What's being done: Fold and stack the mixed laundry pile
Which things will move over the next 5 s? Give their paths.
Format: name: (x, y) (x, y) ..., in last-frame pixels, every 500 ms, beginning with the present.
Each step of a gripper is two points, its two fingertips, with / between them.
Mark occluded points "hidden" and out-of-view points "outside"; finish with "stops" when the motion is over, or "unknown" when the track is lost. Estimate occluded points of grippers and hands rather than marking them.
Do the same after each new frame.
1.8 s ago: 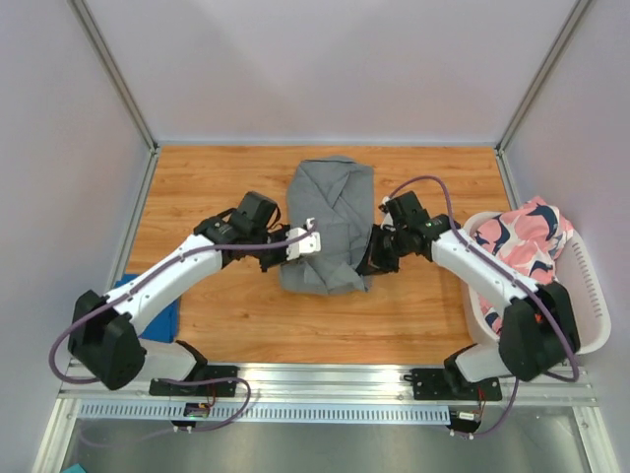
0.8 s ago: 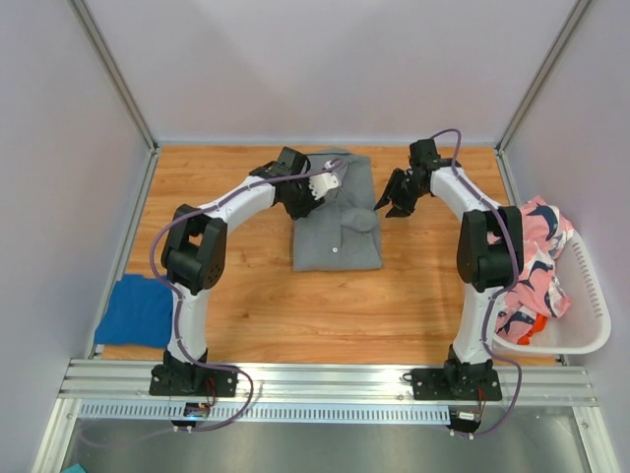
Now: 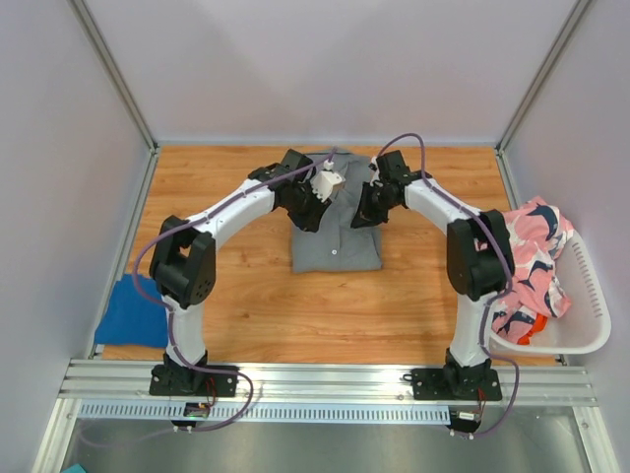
grey button-up shirt: (336, 212) (336, 212) (336, 212) (336, 212) (338, 211) (340, 211) (341, 211) (341, 211) (341, 213) (341, 239) (317, 278)
robot's left gripper: (314, 227)/(317, 231) (305, 231)/(309, 236) (280, 210)/(292, 216) (291, 228)/(295, 230) (300, 219)/(300, 219) (295, 216)/(302, 220) (319, 253)/(318, 278) (313, 259)/(311, 277) (312, 266)/(312, 266) (304, 289)/(304, 289) (282, 303)/(282, 303)
robot's right gripper: (354, 225)/(355, 225) (367, 206)/(368, 207) (366, 214)/(377, 217) (369, 232)/(369, 232) (379, 225)/(379, 225) (379, 227)/(393, 231) (391, 247)/(409, 255) (377, 257)/(392, 268) (384, 263)/(385, 263) (386, 293)/(386, 293) (372, 300)/(372, 300)

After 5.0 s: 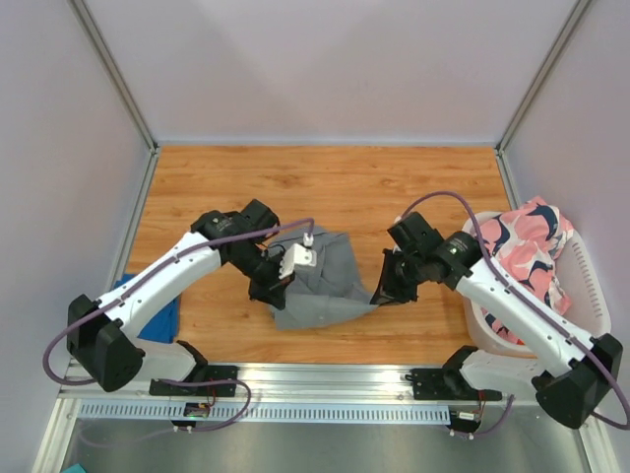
grey button-up shirt: (317, 279) (310, 266) (302, 253) (296, 242) (298, 242) (310, 238) (310, 231) (310, 228) stops
robot's left gripper: (283, 307)/(283, 307) (265, 259)/(265, 259) (259, 237)/(260, 237) (253, 213)/(263, 216) (263, 224)/(263, 224) (279, 212)/(279, 212) (282, 209)/(282, 209) (257, 194)/(275, 194) (295, 203)/(295, 203) (289, 196)/(289, 196) (276, 189)/(280, 189)
robot's right gripper: (374, 304)/(374, 304) (343, 244)/(343, 244) (340, 219)/(350, 223) (333, 216)/(349, 222) (331, 231)/(331, 231) (352, 222)/(352, 222) (355, 217)/(357, 218) (360, 195)/(375, 202) (325, 207)/(325, 207) (329, 202)/(329, 202) (335, 183)/(335, 183)

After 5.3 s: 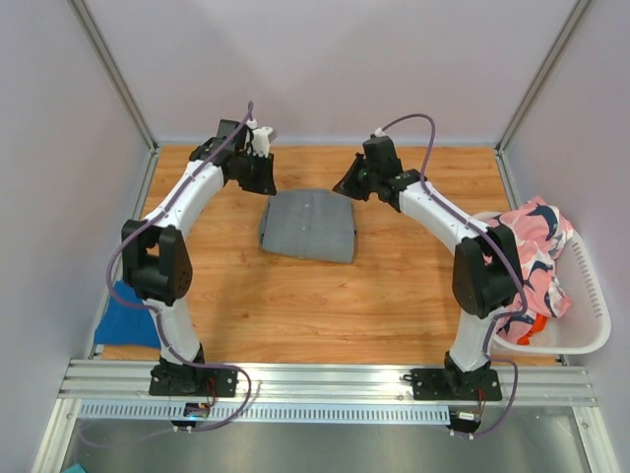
grey button-up shirt: (308, 226) (308, 226) (307, 227) (307, 226) (305, 226) (321, 229) (352, 236) (395, 217) (379, 218) (330, 244) (323, 250)
robot's left gripper: (274, 193)/(277, 194) (276, 250)/(279, 251) (270, 225)/(279, 228) (262, 223)/(275, 226) (264, 223)/(276, 226) (262, 226)/(275, 228) (233, 207)/(248, 210) (231, 207)/(246, 210) (226, 203)/(241, 208) (215, 203)/(231, 207) (226, 217)/(239, 219)
robot's right gripper: (335, 190)/(335, 190) (341, 250)/(341, 250) (344, 215)/(367, 227) (338, 219)/(357, 232) (327, 220)/(337, 230) (333, 226)/(333, 226) (376, 224)/(376, 224) (432, 199)/(433, 199) (357, 214)/(357, 214) (288, 273)/(304, 258) (306, 223)/(324, 216)

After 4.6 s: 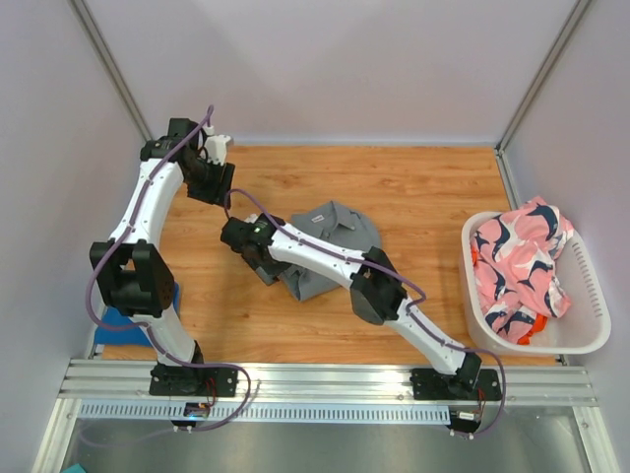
grey button-up shirt: (323, 249) (323, 250) (323, 251) (320, 251) (318, 251) (316, 251) (313, 251) (310, 251) (307, 251) (302, 253) (286, 263)
robot's left gripper: (215, 203)/(231, 207) (242, 230)/(253, 233) (277, 257)/(280, 258) (259, 239)/(268, 241) (271, 230)/(284, 233) (278, 239)/(278, 239) (266, 229)/(266, 229) (256, 240)/(262, 241) (239, 235)/(258, 234) (259, 256)/(275, 251) (275, 258)/(275, 258)
robot's right gripper: (281, 276)/(299, 259) (345, 203)/(355, 203) (363, 259)/(370, 260) (354, 263)/(362, 265) (361, 230)/(372, 235) (357, 237)/(357, 237) (354, 232)/(354, 232) (343, 240)/(344, 241) (351, 217)/(362, 222) (358, 230)/(369, 235) (363, 232)/(374, 237)

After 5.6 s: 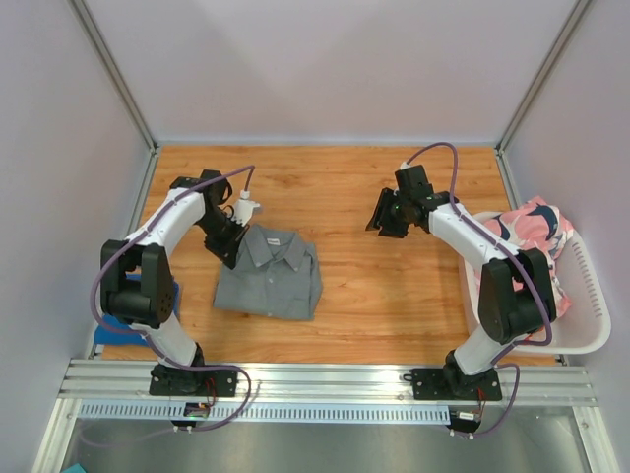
grey button-up shirt: (269, 274) (224, 296) (185, 300) (148, 301) (148, 307) (146, 306) (146, 305) (144, 305) stops
robot's left gripper: (234, 267)/(234, 267) (193, 280)/(193, 280) (159, 271)/(159, 271) (120, 279)/(120, 279) (113, 295)/(113, 295) (98, 298)/(105, 302) (82, 288)/(85, 289) (116, 294)/(116, 294) (114, 311)/(114, 311) (96, 305)/(96, 305) (107, 337)/(107, 337)

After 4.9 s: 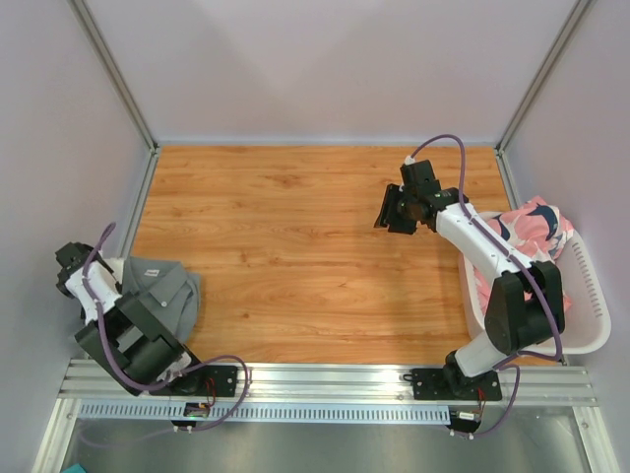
pink patterned shorts: (523, 267) (523, 267) (523, 267) (522, 266) (522, 266) (522, 265) (521, 263) (520, 254) (466, 158) (306, 191) (294, 271)
robot's left gripper: (104, 331)/(104, 331) (103, 343)/(103, 343) (98, 259)/(111, 260) (204, 187)/(231, 209) (220, 191)/(244, 215) (216, 193)/(242, 216) (215, 194)/(241, 218) (214, 194)/(239, 218) (205, 172)/(235, 197) (188, 170)/(221, 193) (210, 235)/(226, 252)
robot's right gripper: (377, 225)/(389, 229) (378, 226)/(390, 230) (421, 179)/(445, 188) (506, 238)/(525, 263) (506, 266)/(506, 266) (549, 215)/(554, 223) (492, 279)/(508, 312) (532, 263)/(532, 263) (427, 97)/(427, 97) (375, 139)/(375, 139) (376, 212)/(392, 222)

